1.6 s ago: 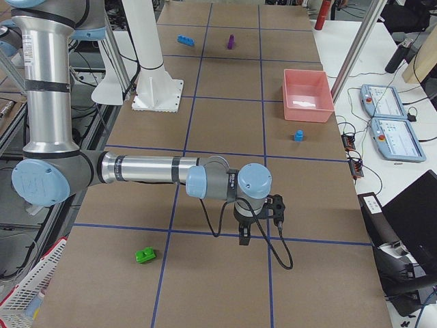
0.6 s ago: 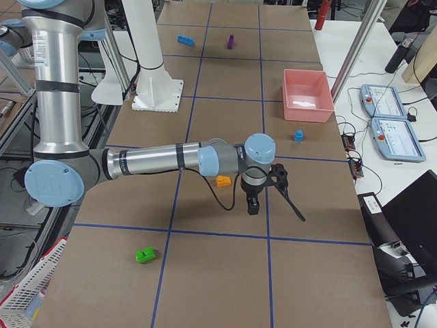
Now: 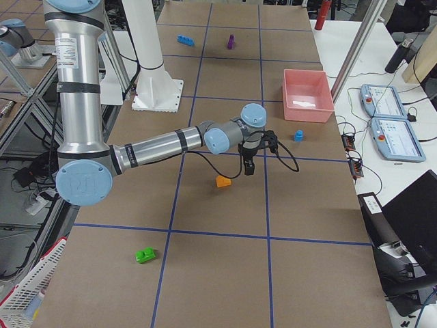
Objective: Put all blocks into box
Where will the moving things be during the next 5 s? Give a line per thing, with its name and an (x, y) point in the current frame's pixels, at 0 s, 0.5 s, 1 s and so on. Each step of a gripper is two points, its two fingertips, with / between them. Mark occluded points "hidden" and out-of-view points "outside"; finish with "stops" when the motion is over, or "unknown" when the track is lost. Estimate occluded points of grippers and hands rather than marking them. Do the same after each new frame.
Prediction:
orange block: (223, 181) (223, 181) (223, 181) (228, 175) (234, 166) (240, 158) (248, 142) (257, 120) (266, 100) (277, 91) (289, 83)
robot's left gripper: outside/(243, 3) outside/(244, 4) outside/(244, 4) outside/(244, 4) outside/(244, 4) (245, 11)/(240, 15) (243, 23)/(235, 26) (240, 31)/(229, 33) (238, 35)/(227, 38) (237, 38)/(226, 40) (235, 40)/(224, 42)
robot's right gripper: (243, 156)/(247, 174) (233, 159)/(238, 175) (224, 167)/(230, 183) (222, 175)/(226, 189) (223, 177)/(225, 183) (234, 163)/(235, 170) (250, 134)/(251, 141) (260, 112)/(261, 118) (265, 97)/(264, 104) (273, 89)/(273, 95) (285, 80)/(284, 86)

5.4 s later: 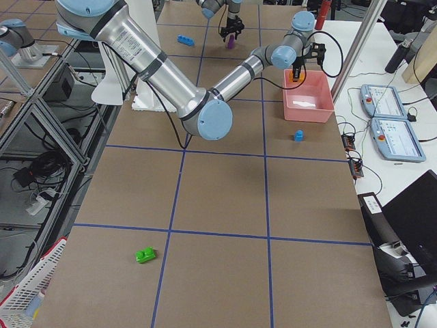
orange block: (298, 77) (304, 76) (309, 75) (307, 81) (303, 89) (298, 102) hidden hidden hidden hidden hidden
purple block: (231, 42) (231, 42) (231, 42) (233, 39) (239, 37) (253, 33) (271, 43) (289, 55) (307, 67) (310, 73) (309, 78)
robot's left gripper: (234, 40)/(224, 43) (233, 41)/(225, 43) (231, 41)/(227, 43) (230, 40)/(226, 41) (237, 37)/(234, 38) (252, 34)/(249, 35) (275, 38)/(274, 39) (299, 52)/(299, 53) (306, 70)/(306, 72) (308, 73)/(309, 76) (309, 74)/(310, 78)
robot's right gripper: (295, 75)/(295, 81) (304, 73)/(304, 79) (308, 74)/(308, 79) (304, 81)/(304, 86) (305, 81)/(306, 90) (306, 76)/(307, 89) (299, 89)/(304, 101) (295, 106)/(301, 119) (297, 117)/(304, 129) (298, 125)/(306, 138) (298, 126)/(305, 138)

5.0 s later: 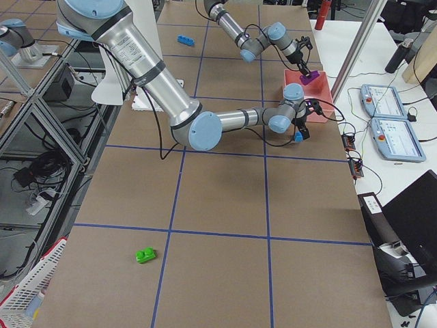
purple block: (309, 77) (304, 90) (302, 96) stops
small blue block: (298, 136) (298, 136) (298, 136) (300, 130) (305, 117) (310, 103) (312, 89) (310, 98) (308, 107) stops
robot's left gripper: (309, 74)/(310, 78) (308, 70)/(310, 78) (306, 63)/(308, 70) (292, 48)/(292, 54) (274, 26)/(272, 31) (251, 16)/(248, 22) (235, 16)/(231, 23) (224, 18)/(218, 24) (211, 23)/(204, 29) (199, 28)/(191, 33) (192, 34)/(185, 39)
robot's right gripper: (298, 126)/(305, 138) (296, 128)/(304, 140) (295, 130)/(302, 142) (298, 133)/(301, 139) (305, 122)/(308, 127) (310, 102)/(312, 107) (313, 87)/(315, 92) (308, 86)/(311, 91) (310, 75)/(315, 87) (300, 66)/(304, 79) (279, 66)/(281, 80)

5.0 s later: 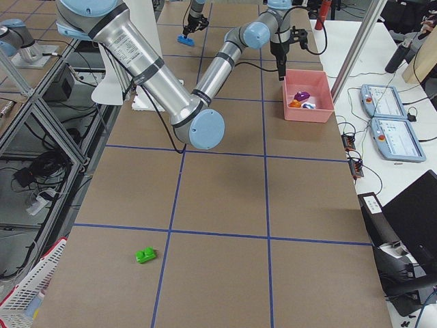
long blue block: (186, 40) (186, 40) (186, 40) (186, 40) (191, 36) (196, 30) (209, 27) (229, 31) (242, 36) (250, 42) (255, 46)
robot's left gripper: (192, 34)/(185, 39) (190, 36)/(182, 41) (189, 36)/(182, 42) (187, 39)/(183, 42) (186, 37)/(183, 39) (191, 32)/(189, 33) (209, 27)/(207, 27) (229, 30)/(227, 30) (246, 37)/(245, 38) (252, 42)/(252, 43) (252, 45)/(252, 46)
robot's right gripper: (280, 66)/(282, 80) (267, 69)/(270, 83) (258, 81)/(263, 94) (250, 96)/(255, 108) (242, 117)/(249, 130) (229, 140)/(237, 155) (222, 168)/(229, 185) (208, 188)/(214, 206) (197, 200)/(202, 219) (176, 218)/(180, 238) (158, 240)/(162, 261)

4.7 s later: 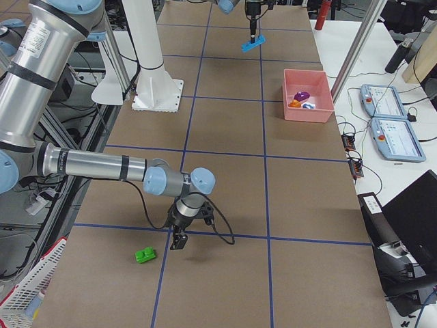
long blue block: (253, 44) (256, 47) (259, 50) (263, 54) (277, 60) (297, 65) (307, 80) (311, 98) stops
green block: (145, 255) (145, 255) (145, 255) (145, 256) (137, 246) (141, 242) (163, 238) (196, 226) (247, 181) (290, 138) (299, 105)
robot's left gripper: (252, 44)/(252, 44) (251, 46)/(251, 47) (251, 48)/(251, 49) (259, 52)/(259, 53) (275, 59)/(275, 60) (296, 66)/(297, 67) (310, 66)/(312, 67) (307, 63)/(315, 66) (304, 50)/(312, 53) (294, 29)/(299, 34) (290, 16)/(292, 23)
robot's right gripper: (167, 229)/(172, 250) (156, 239)/(159, 261) (151, 242)/(154, 264) (149, 250)/(150, 258) (142, 241)/(143, 249) (144, 235)/(145, 243) (161, 235)/(162, 243) (201, 222)/(203, 231) (259, 182)/(263, 190) (293, 127)/(297, 132) (301, 91)/(303, 96)

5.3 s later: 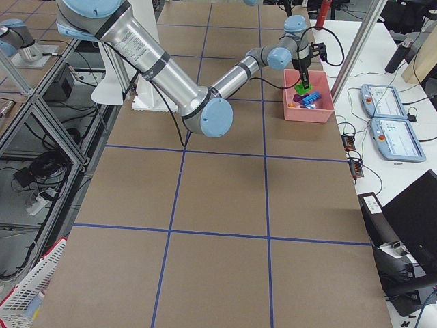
green block: (303, 87) (297, 92) (292, 96) stops
robot's left gripper: (288, 13)/(290, 21) (280, 10)/(278, 19) (264, 12)/(261, 20) (257, 9)/(254, 16) (255, 8)/(252, 15) (253, 8)/(250, 15) (246, 6)/(243, 12) (242, 1)/(239, 6) outside/(241, 2) outside outside
robot's right gripper: (306, 83)/(307, 88) (310, 80)/(311, 85) (314, 77)/(316, 88) (321, 75)/(326, 88) (314, 103)/(322, 118) (297, 142)/(304, 159) (280, 175)/(284, 194) (267, 184)/(268, 205) (260, 191)/(260, 213) stops

